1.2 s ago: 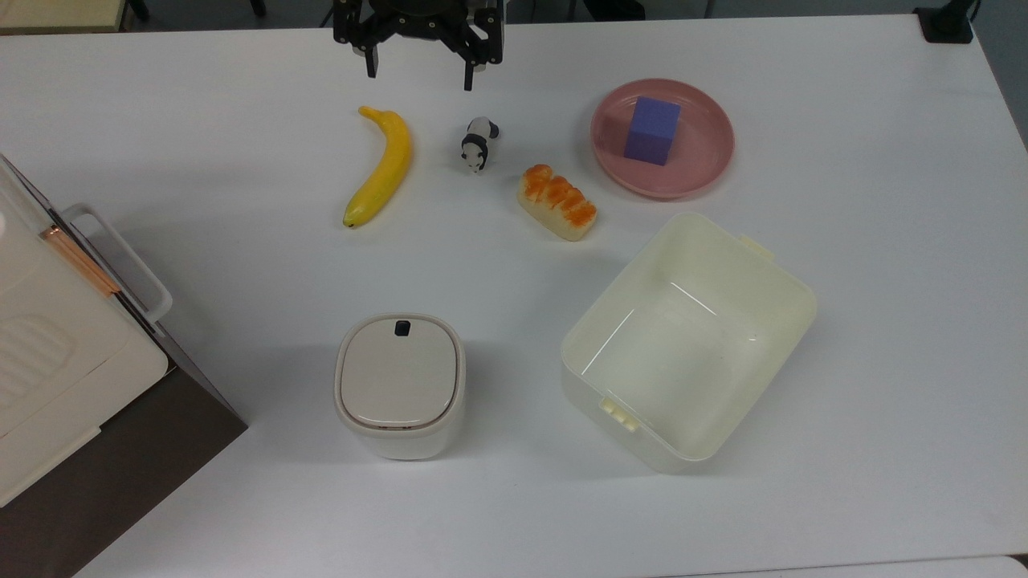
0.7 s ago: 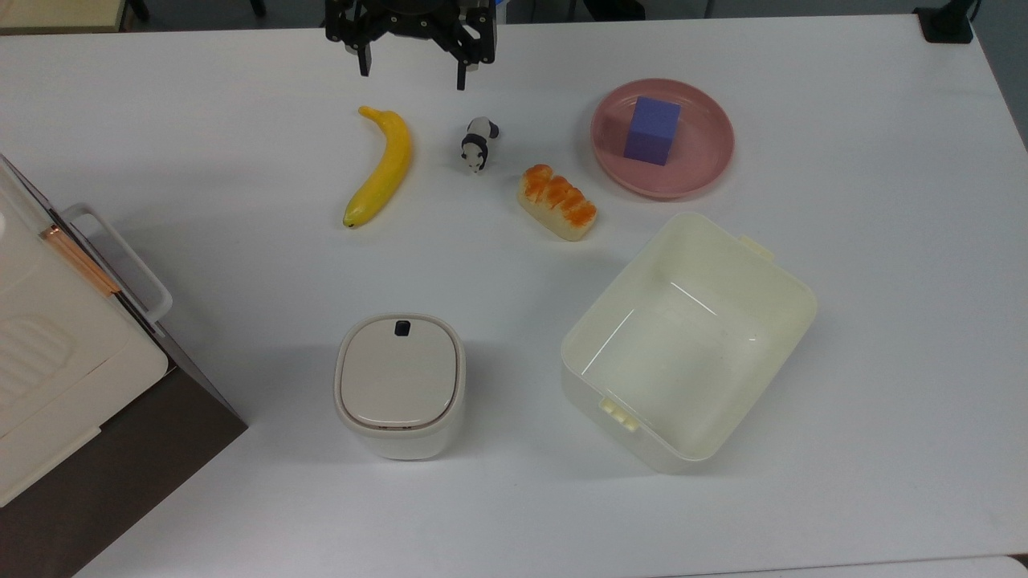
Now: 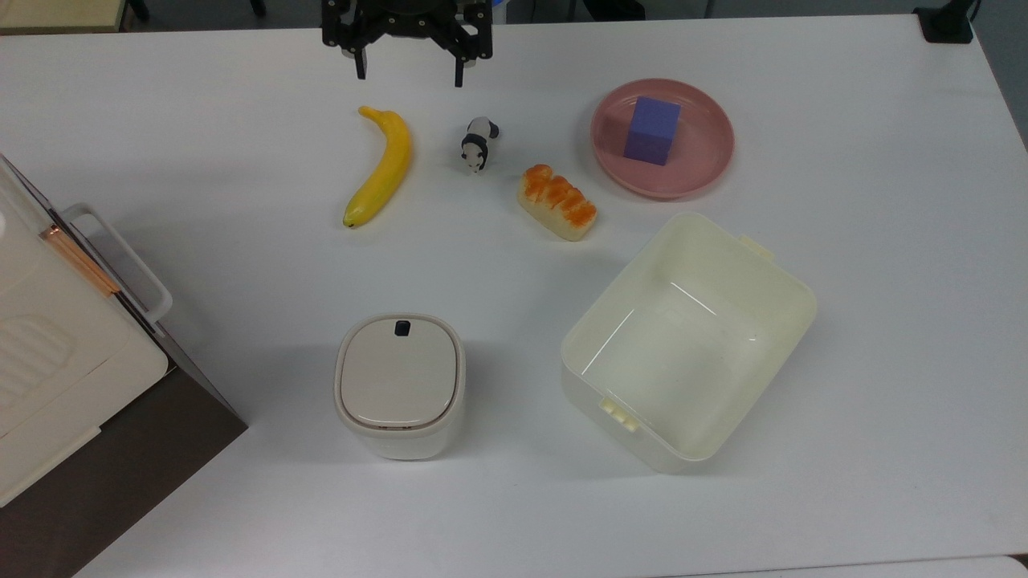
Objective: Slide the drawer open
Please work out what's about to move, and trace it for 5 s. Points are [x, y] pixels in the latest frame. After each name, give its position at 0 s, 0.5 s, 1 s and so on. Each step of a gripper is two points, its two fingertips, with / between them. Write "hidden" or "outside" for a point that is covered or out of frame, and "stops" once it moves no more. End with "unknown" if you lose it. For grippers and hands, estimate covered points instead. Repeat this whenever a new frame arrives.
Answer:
brown wooden drawer with white handle: [79, 295] [79, 295] [79, 295] [79, 295] [79, 295] [79, 295] [79, 295] [82, 292] [87, 289] [100, 281] [118, 269]
gripper: [365, 72]/[453, 80] [316, 79]/[404, 80] [238, 122]/[326, 119] [202, 199]/[285, 176] [157, 249]/[236, 221] [122, 254]/[197, 228] [131, 263]/[184, 244] [134, 273]/[166, 262] [141, 271]/[154, 266] [146, 269]/[157, 264] [173, 251]/[184, 246]

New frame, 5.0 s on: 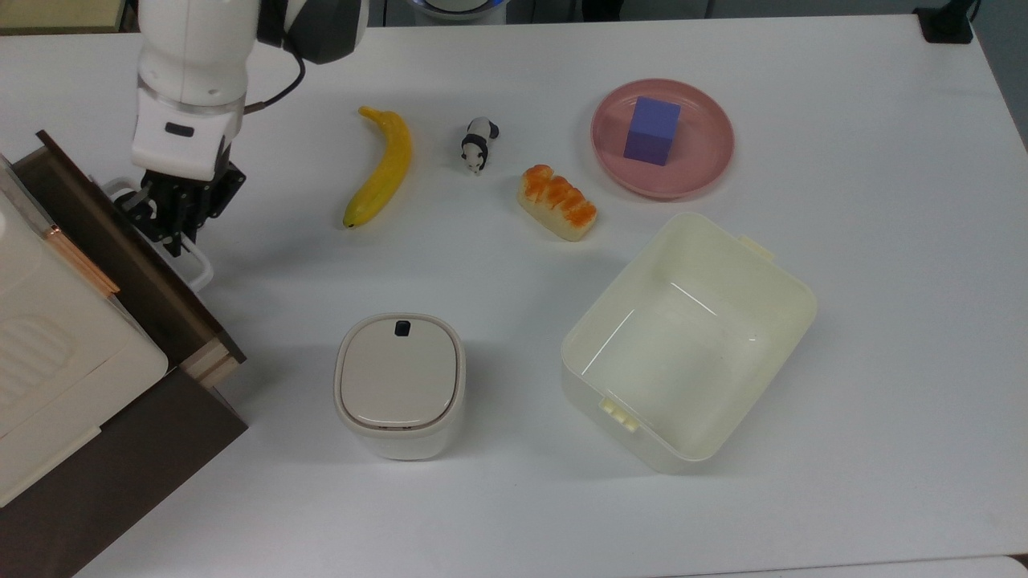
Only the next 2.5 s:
brown wooden drawer with white handle: [117, 270] [137, 256] stops
gripper: [173, 251]/[183, 247] [197, 238]/[207, 234] [204, 242]/[230, 231] [193, 224]/[245, 208] [291, 171]/[372, 153] [350, 107]/[437, 109]

